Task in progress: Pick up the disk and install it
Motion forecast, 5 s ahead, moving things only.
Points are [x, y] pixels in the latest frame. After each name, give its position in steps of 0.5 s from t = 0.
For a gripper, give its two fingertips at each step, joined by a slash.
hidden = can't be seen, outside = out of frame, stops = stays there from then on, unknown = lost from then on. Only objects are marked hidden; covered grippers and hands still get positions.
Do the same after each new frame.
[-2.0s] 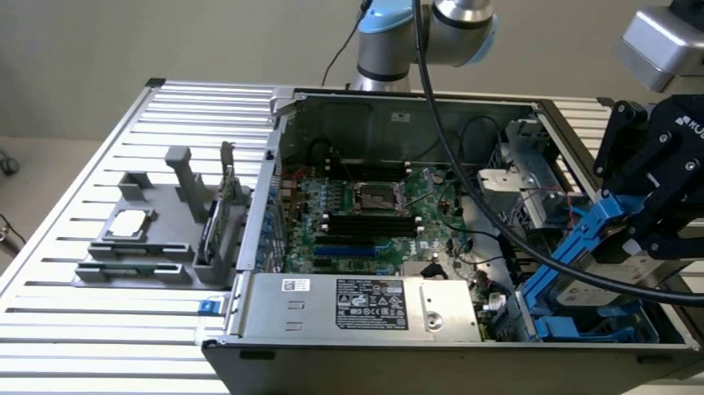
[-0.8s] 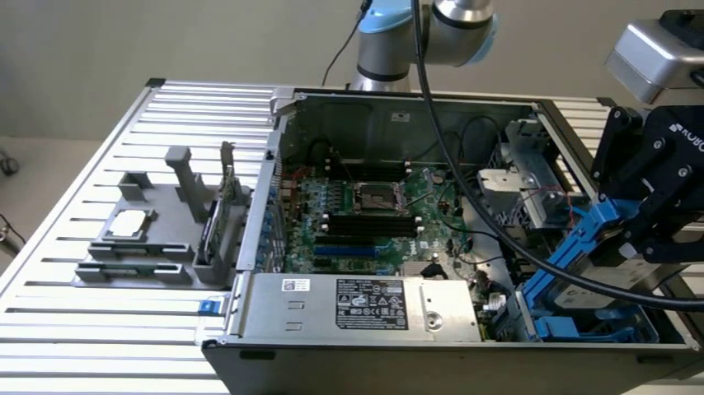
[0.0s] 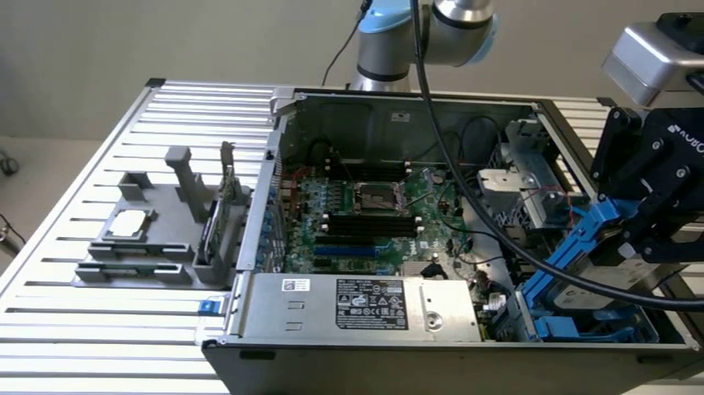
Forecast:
hard disk in blue caddy: [594, 269] [593, 269] [593, 269] [592, 269] [591, 270] [589, 272] [587, 273] [576, 290] [565, 308] [553, 325] [553, 325]
gripper: [591, 236]/[605, 259] [590, 236]/[603, 259] [589, 236]/[602, 259] [588, 236]/[601, 259] [586, 236]/[600, 259] [585, 237]/[598, 260] [583, 239]/[596, 262] [580, 242]/[593, 265] [577, 246]/[590, 268] [574, 246]/[589, 272] [573, 245]/[589, 275]

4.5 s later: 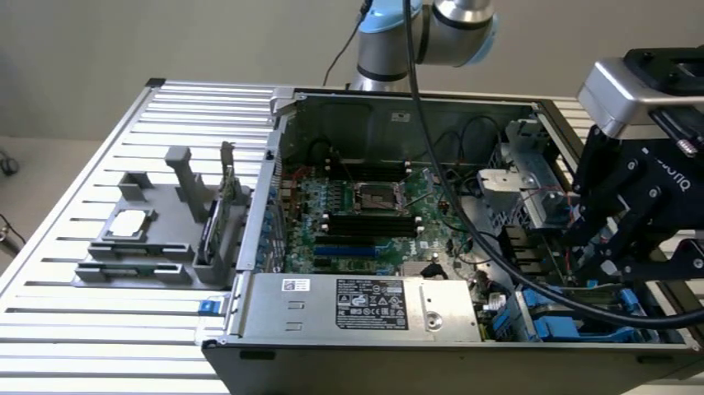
gripper: [574, 246]/[589, 272] [573, 245]/[589, 275] [575, 241]/[592, 271] [579, 245]/[586, 257] [581, 245]/[582, 245] [593, 245]/[593, 246] stops

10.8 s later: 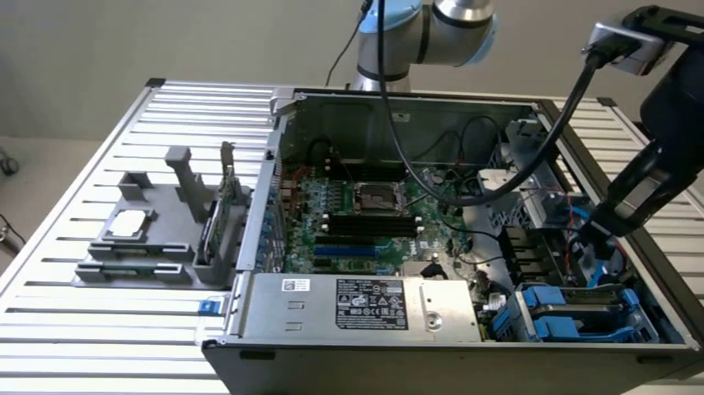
gripper: [593, 236]/[592, 236] [594, 233]/[593, 234] [595, 230]/[595, 231] [597, 229]/[597, 229] [599, 229]/[599, 229] [601, 230]/[601, 230] [604, 231]/[603, 231] [606, 233]/[606, 233] [609, 234]/[608, 234] stops

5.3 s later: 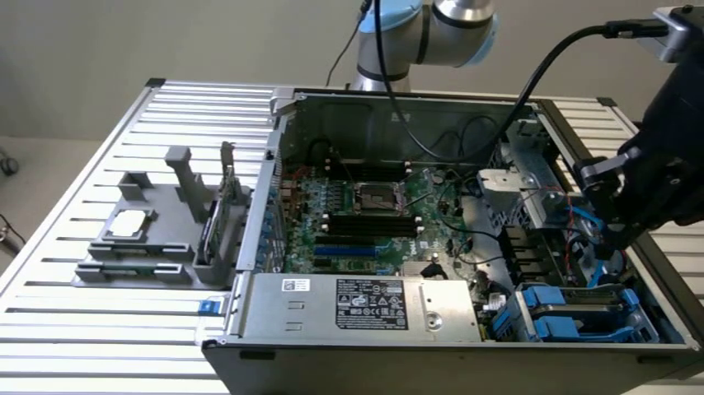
gripper: [614, 239]/[613, 239] [616, 241]/[615, 241] [617, 243]/[617, 243] [619, 245]/[618, 245] [620, 247]/[619, 247] [621, 250]/[620, 249] [622, 252]/[621, 252] [622, 255]/[622, 254] [622, 258]/[621, 258] [620, 263]/[619, 262] [616, 268]/[615, 267]

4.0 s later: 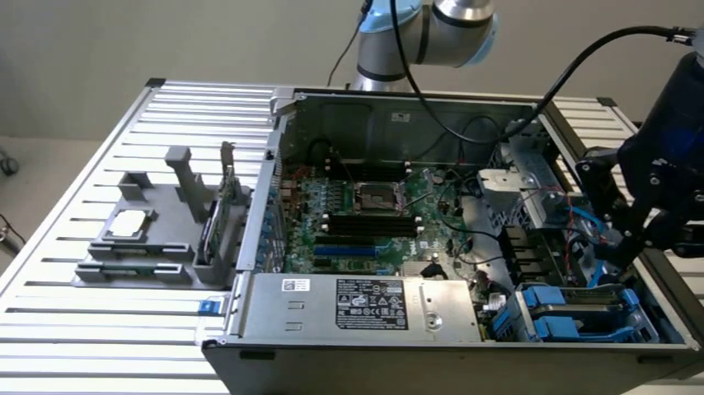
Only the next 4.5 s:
gripper: [622, 258]/[621, 258] [620, 263]/[619, 262] [616, 268]/[615, 267] [624, 279]/[602, 264] [625, 281]/[596, 261] [632, 281]/[603, 261] [634, 282]/[605, 261] [638, 282]/[610, 261] [646, 282]/[618, 261] [647, 282]/[619, 261]

